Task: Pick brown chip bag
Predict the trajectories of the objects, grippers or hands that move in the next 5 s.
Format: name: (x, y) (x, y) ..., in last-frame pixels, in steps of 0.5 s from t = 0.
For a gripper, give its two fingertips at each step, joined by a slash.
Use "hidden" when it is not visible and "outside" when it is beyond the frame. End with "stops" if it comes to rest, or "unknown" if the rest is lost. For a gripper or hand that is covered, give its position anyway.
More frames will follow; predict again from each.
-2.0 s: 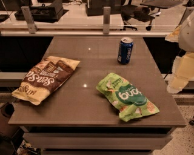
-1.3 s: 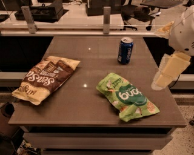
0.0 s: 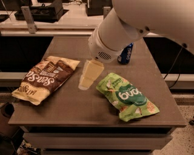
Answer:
brown chip bag: (46, 78) (46, 78) (46, 78) (46, 78) (44, 78) (42, 78) (40, 77) (39, 75) (38, 73) stops
robot gripper with yellow fingers: (82, 88)/(90, 42) (74, 83)/(82, 39) (65, 84)/(72, 42) (55, 89)/(60, 48) (45, 92)/(50, 53) (34, 94)/(41, 59) (31, 93)/(37, 63) (31, 89)/(36, 68) (32, 85)/(35, 72) (32, 84)/(35, 73) (32, 82)/(35, 74)

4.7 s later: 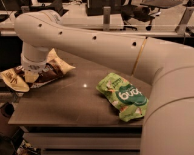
brown chip bag: (38, 72) (38, 71) (38, 71) (38, 71) (38, 71) (38, 71) (38, 71) (38, 71) (38, 71) (37, 70) (35, 68)
robot gripper with yellow fingers: (32, 83)/(35, 74) (32, 82)/(34, 75) (32, 82)/(34, 75) (32, 82)/(34, 75) (32, 82)/(34, 75) (32, 82)/(34, 75) (32, 82)/(34, 75) (32, 82)/(34, 75) (32, 82)/(34, 75) (31, 79)/(33, 73) (27, 73)/(29, 66)

